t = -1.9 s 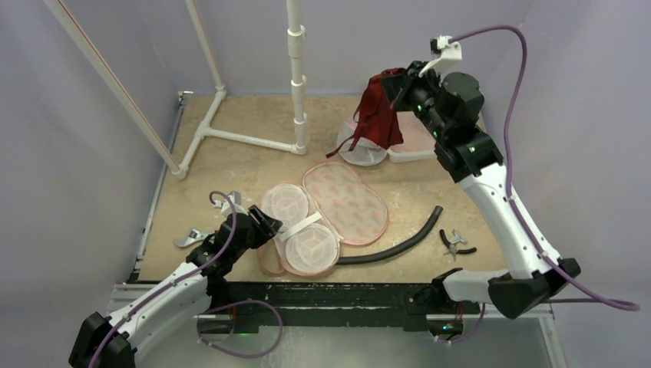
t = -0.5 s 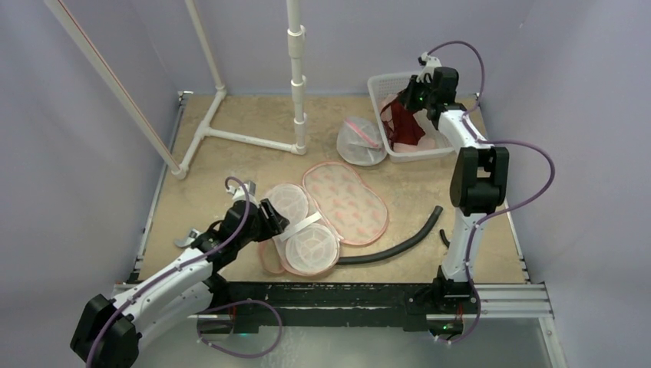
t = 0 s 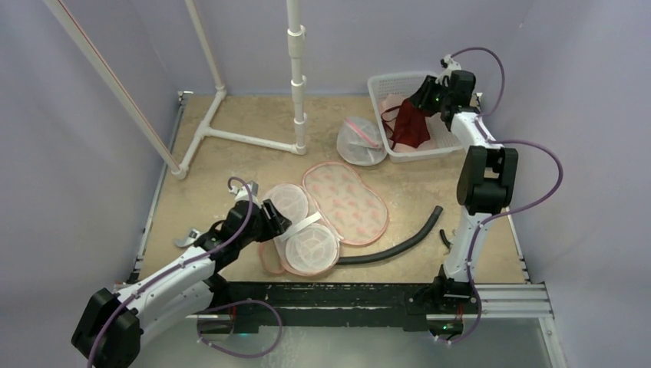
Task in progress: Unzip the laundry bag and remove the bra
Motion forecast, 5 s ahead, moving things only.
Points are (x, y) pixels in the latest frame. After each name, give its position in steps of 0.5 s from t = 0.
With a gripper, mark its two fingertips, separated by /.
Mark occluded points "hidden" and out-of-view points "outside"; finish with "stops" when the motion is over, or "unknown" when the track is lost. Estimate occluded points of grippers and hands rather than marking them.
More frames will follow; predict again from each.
dark red bra: (409, 124) (408, 129) (404, 113) (400, 112) (395, 128) (397, 122) (401, 120) (404, 86) (405, 81) (408, 98) (412, 110)
robot's right gripper: (409, 99)/(417, 101) (403, 111)/(412, 115) (404, 89)/(405, 90) (396, 105)/(406, 107) (395, 117)/(407, 123) (394, 122)/(402, 131) (403, 115)/(407, 122) (410, 83)/(410, 83) (411, 77)/(411, 77) (404, 119)/(405, 119) (413, 129)/(413, 129)

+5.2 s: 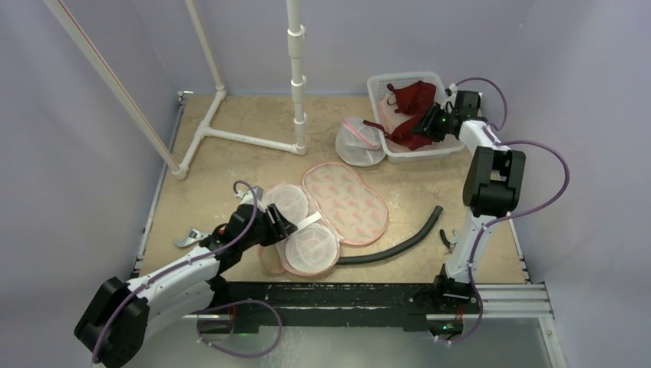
robot's left gripper: (284, 231)/(296, 227) (284, 232)/(296, 228) (280, 215)/(293, 211) (277, 222)/(291, 218) (278, 224)/(291, 220) (278, 224)/(291, 219) (277, 223)/(291, 219) (272, 220)/(288, 215) stops
robot's right gripper: (411, 130)/(418, 134) (421, 110)/(444, 121) (386, 97)/(408, 100) (369, 125)/(389, 125) (380, 129)/(385, 129) (390, 129)/(390, 129) (398, 134)/(409, 137) (384, 99)/(412, 105) (376, 187)/(395, 189) (377, 199)/(391, 202) (377, 207)/(380, 207)

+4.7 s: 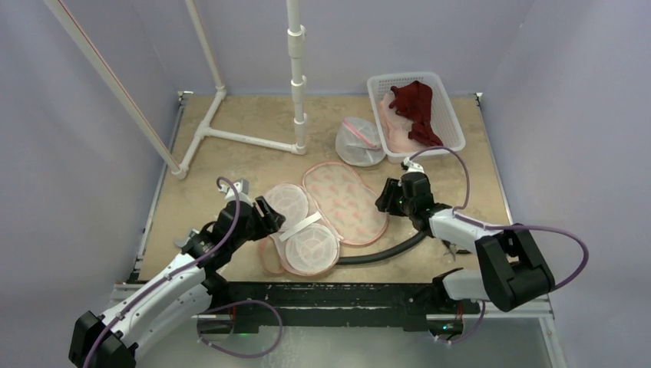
peach floral laundry bag: (322, 218) (321, 216) (319, 214) (309, 218) (304, 223) (306, 224) (307, 224) (305, 225) (301, 230) stops
robot's left gripper: (269, 223)/(283, 217) (271, 222)/(285, 217) (268, 209)/(283, 204) (256, 212)/(272, 206) (241, 209)/(258, 201) (257, 218)/(272, 211) (265, 231)/(278, 225) (270, 236)/(282, 230) (271, 234)/(283, 228) (267, 238)/(282, 230) (281, 235)/(283, 234)
robot's right gripper: (376, 202)/(388, 204) (380, 206)/(380, 206) (367, 179)/(367, 179) (318, 217)/(318, 217) (294, 260)/(307, 233) (326, 203)/(343, 195) (320, 211)/(333, 207) (314, 218)/(323, 214) (314, 221)/(315, 221) (315, 222)/(319, 221) (313, 226)/(319, 224)

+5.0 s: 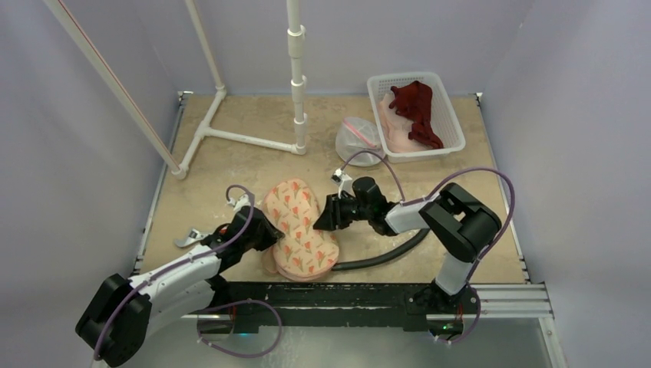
peach floral laundry bag: (299, 231) (287, 219) (268, 190) (262, 182) stops
white mesh laundry bag with pink zipper: (360, 141) (360, 141) (360, 141) (360, 141) (360, 141) (360, 141) (360, 141) (360, 141) (355, 142) (328, 160) (339, 201)
robot's left gripper: (281, 235)/(282, 234) (272, 210)/(273, 209) (251, 179)/(252, 178) (243, 178)/(244, 177) (236, 200)/(246, 185) (243, 199)/(256, 187) (249, 204)/(262, 194) (251, 207)/(264, 197) (251, 204)/(264, 196) (250, 198)/(263, 190) (267, 193)/(277, 187)
robot's right gripper: (313, 226)/(319, 223) (316, 197)/(332, 189) (331, 207)/(348, 199) (332, 211)/(349, 203) (333, 208)/(353, 201) (350, 167)/(375, 172) (352, 130)/(371, 144) (343, 129)/(363, 129) (354, 131)/(356, 131) (335, 142)/(335, 142) (353, 191)/(353, 191)

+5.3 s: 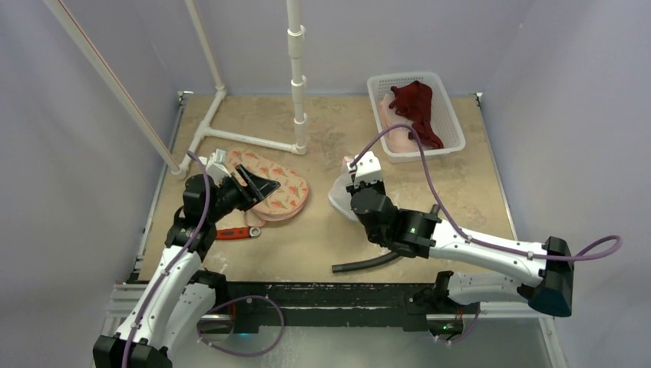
white mesh laundry bag with pink zipper: (353, 192) (339, 211) (331, 219) (331, 218) (331, 218) (331, 217) (329, 214) (328, 211) (329, 209) (331, 206) (335, 203)
robot's left gripper: (268, 190)/(278, 184) (263, 198)/(275, 192) (267, 203)/(279, 197) (315, 220)/(331, 215) (326, 221)/(341, 212) (327, 219)/(334, 215) (324, 208)/(325, 207) (333, 210)/(334, 210) (333, 209)/(333, 209) stops
robot's right gripper: (362, 177)/(362, 177) (328, 222)/(338, 215) (319, 194)/(344, 184) (356, 195)/(372, 198) (361, 187)/(378, 189) (365, 191)/(382, 190) (357, 205)/(371, 199) (349, 209)/(357, 205) (357, 206)/(362, 205) (355, 205)/(354, 208) (354, 209)/(353, 215)

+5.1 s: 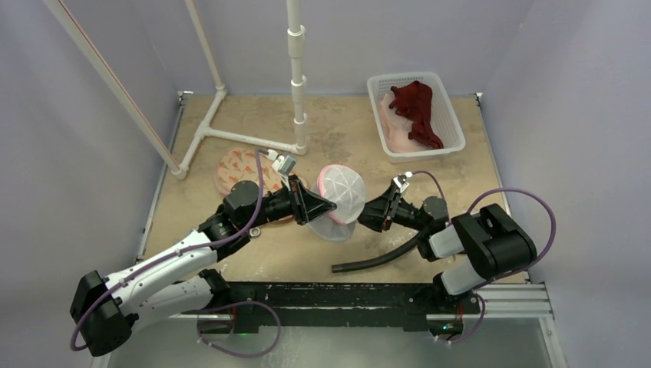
white mesh laundry bag with pink zipper: (336, 202) (332, 190) (326, 184) (329, 184) (332, 185) (349, 176) (358, 176) (358, 185) (357, 189) (340, 197) (323, 204)
robot's left gripper: (335, 204)/(336, 205) (328, 187)/(329, 188) (325, 185)/(326, 186) (326, 185)/(327, 185) (332, 186)/(332, 187) (317, 184)/(329, 188) (325, 219)/(335, 215) (337, 203)/(344, 196) (341, 197)/(347, 190) (344, 191)/(344, 190) (314, 178)/(314, 178)
robot's right gripper: (354, 208)/(353, 216) (360, 205)/(359, 202) (359, 189)/(356, 187) (361, 182)/(356, 184) (357, 180)/(353, 182) (358, 180)/(358, 180) (366, 168)/(366, 168) (365, 176)/(365, 176) (361, 180)/(361, 180) (359, 184)/(363, 183) (350, 183)/(371, 173)

